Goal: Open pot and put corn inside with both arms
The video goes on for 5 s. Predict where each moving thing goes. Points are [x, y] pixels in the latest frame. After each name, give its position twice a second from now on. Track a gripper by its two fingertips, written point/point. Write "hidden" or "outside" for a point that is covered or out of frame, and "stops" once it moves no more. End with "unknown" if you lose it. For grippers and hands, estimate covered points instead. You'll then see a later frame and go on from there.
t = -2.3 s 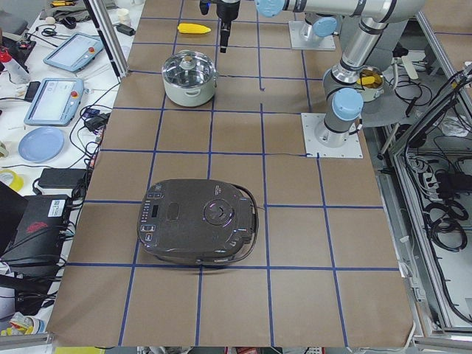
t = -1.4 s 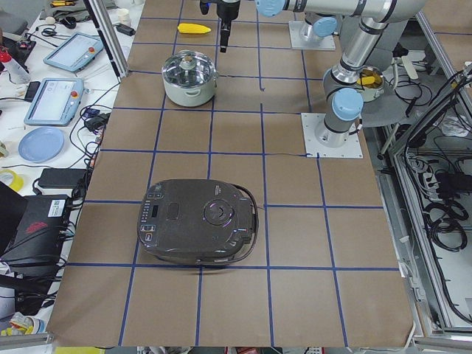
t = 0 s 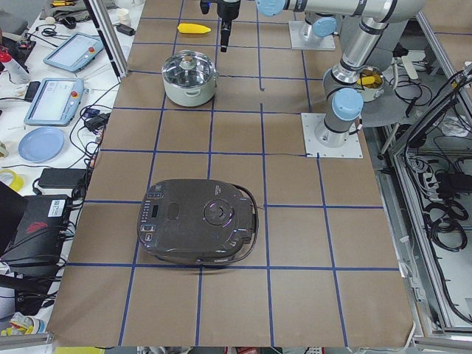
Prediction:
right gripper: [223, 52]/[224, 45] [223, 51]/[224, 45] [223, 51]/[224, 44] [223, 51]/[223, 44] [223, 52]/[223, 45] [223, 52]/[224, 46] [210, 60]/[210, 53] [194, 70]/[194, 61] [187, 72]/[187, 64] [186, 70]/[186, 63] [185, 67]/[185, 62]

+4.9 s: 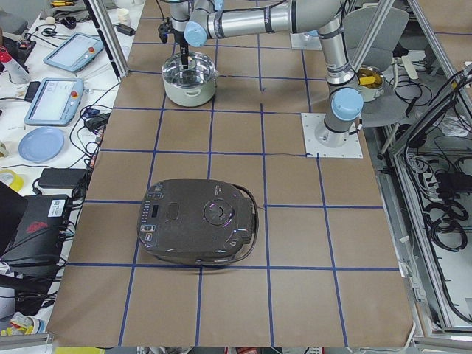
glass pot lid: [189, 68] [188, 66] [188, 85] [189, 107] [190, 130] [195, 137] [199, 145] [203, 151] stops
yellow corn cob: hidden hidden hidden hidden [192, 23] [190, 31] [188, 39] [186, 47] [188, 59] [190, 71] [192, 76]
right gripper: [185, 68]/[185, 63] [184, 64]/[184, 59] [185, 83]/[185, 78] [185, 105]/[185, 100] [185, 128]/[185, 122] [189, 136]/[190, 130] [193, 145]/[194, 137] [196, 148]/[198, 139] [191, 115]/[198, 111] [186, 82]/[198, 82] [205, 59]/[209, 54]
left gripper: [190, 32]/[190, 27] [190, 32]/[190, 27] [190, 30]/[190, 25] [189, 28]/[189, 23] [189, 26]/[189, 21] [186, 34]/[186, 29] [183, 42]/[183, 37] [181, 51]/[181, 45] [184, 63]/[184, 57] [186, 74]/[186, 68] [188, 81]/[188, 73]

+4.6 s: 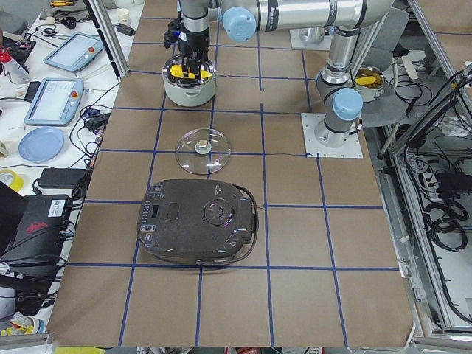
yellow corn cob: [190, 72] [193, 76] [192, 79] stops
right gripper: [186, 77]/[198, 78] [208, 56]/[211, 50] [214, 50]/[215, 44] [217, 48]/[218, 42] stops

